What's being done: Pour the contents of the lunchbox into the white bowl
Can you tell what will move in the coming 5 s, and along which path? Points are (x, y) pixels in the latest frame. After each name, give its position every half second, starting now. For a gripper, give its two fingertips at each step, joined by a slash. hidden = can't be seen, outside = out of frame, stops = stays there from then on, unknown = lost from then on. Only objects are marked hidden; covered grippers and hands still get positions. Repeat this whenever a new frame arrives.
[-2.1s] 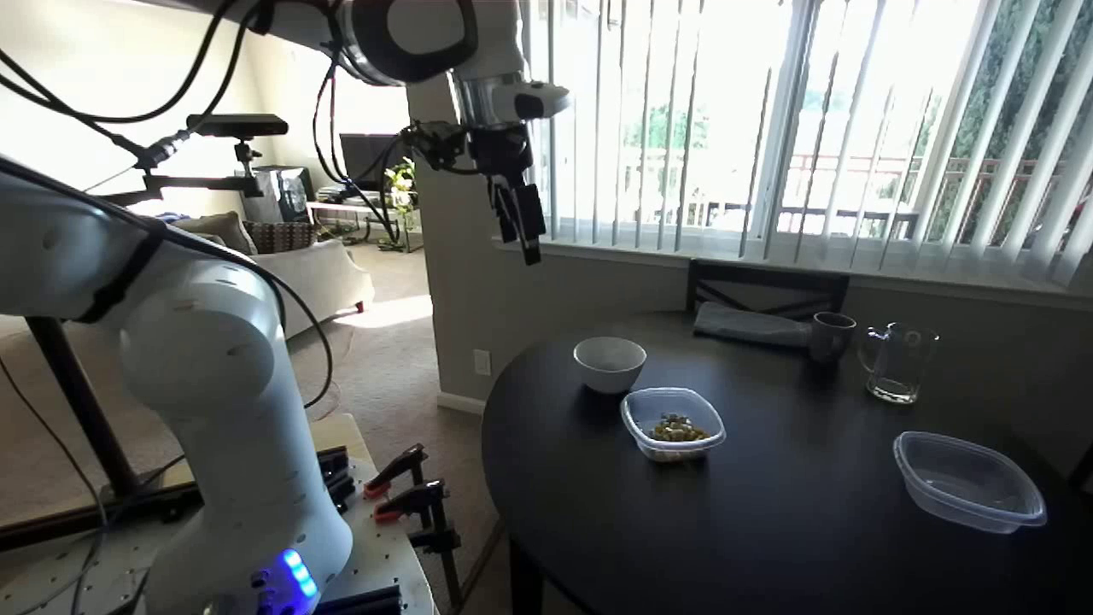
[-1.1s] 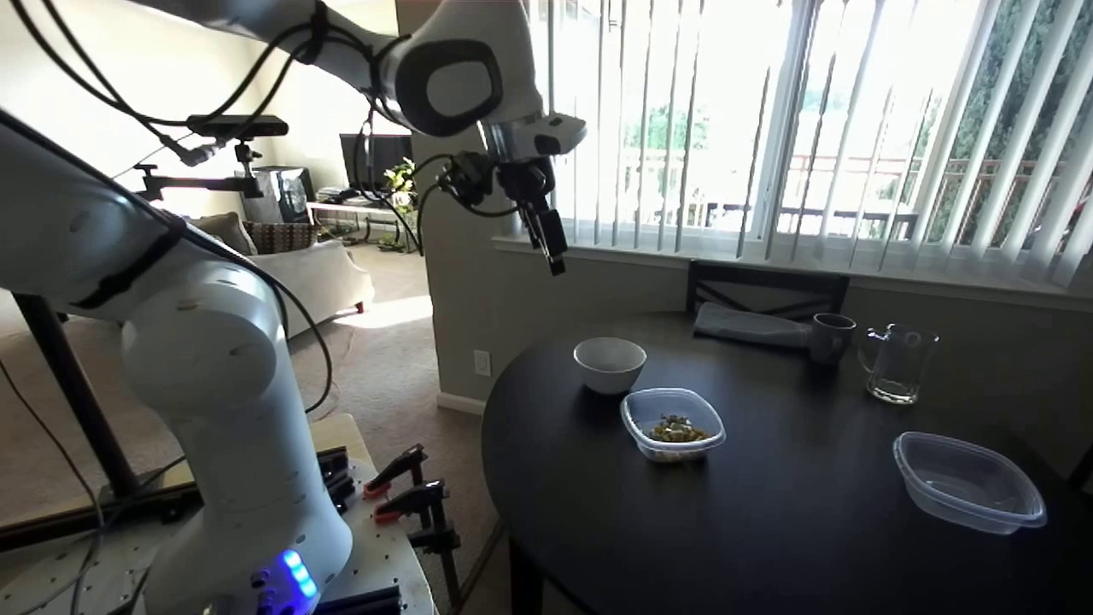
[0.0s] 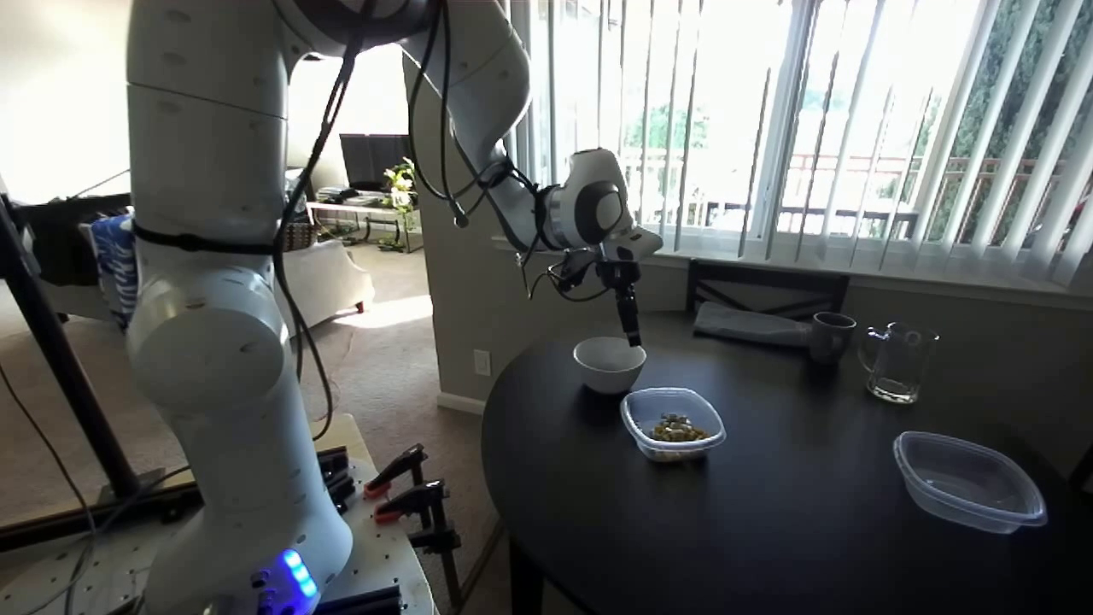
clear square plastic lunchbox: (673, 425) (673, 425) (673, 425) (673, 425) (673, 425) (673, 425) (673, 425) (673, 425) (669, 416) (663, 399) (657, 383)
golden-brown cereal pieces: (676, 436) (676, 436) (676, 436) (676, 436) (676, 436) (676, 436) (676, 436) (676, 436) (672, 428) (665, 412) (657, 397)
gripper: (636, 345)/(633, 322) (642, 340)/(639, 318) (695, 338)/(677, 321) (688, 378)/(666, 359) (675, 386)/(661, 364) (679, 397)/(667, 375) (677, 409)/(667, 388) (673, 407)/(667, 394) (669, 404)/(668, 402) (670, 399)/(670, 397) (664, 362)/(664, 361)

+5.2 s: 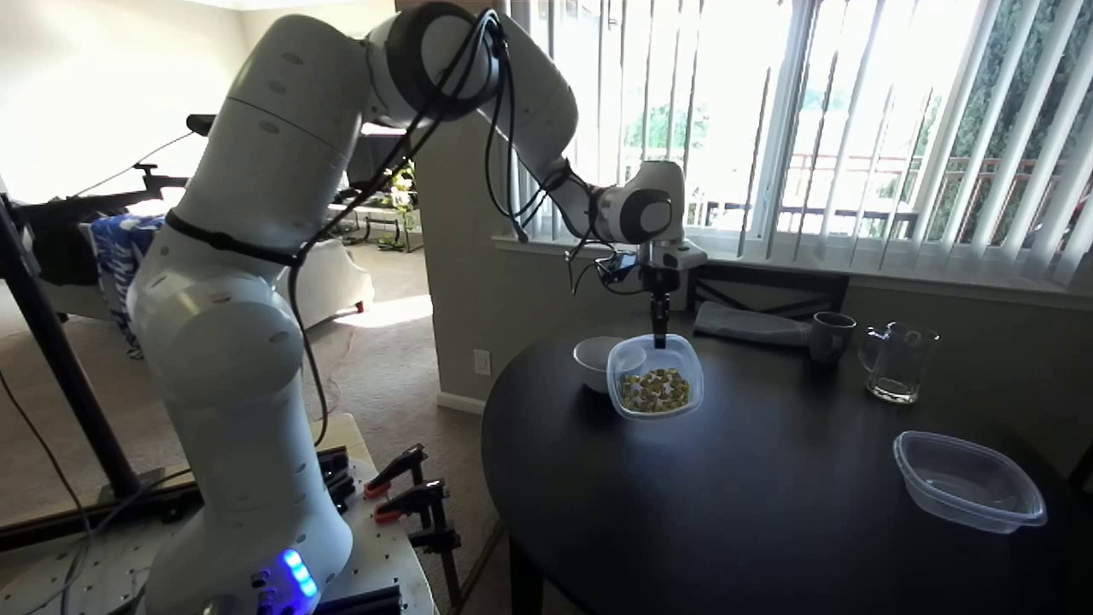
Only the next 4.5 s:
clear square plastic lunchbox: (654, 376) (647, 358) (636, 333) (626, 314) (615, 298) (619, 291) (635, 293) (635, 295) stops
golden-brown cereal pieces: (654, 391) (649, 374) (639, 349) (626, 331) (615, 313) (618, 305) (635, 310) (629, 324) (622, 340) (610, 369)
gripper: (661, 349)/(661, 348) (652, 331)/(652, 329) (637, 304)/(637, 302) (630, 283)/(630, 280) (615, 267)/(615, 265) (620, 254)/(620, 251) (639, 263)/(639, 260) (641, 257)/(641, 254) (634, 266)/(634, 263) (633, 272)/(633, 269)

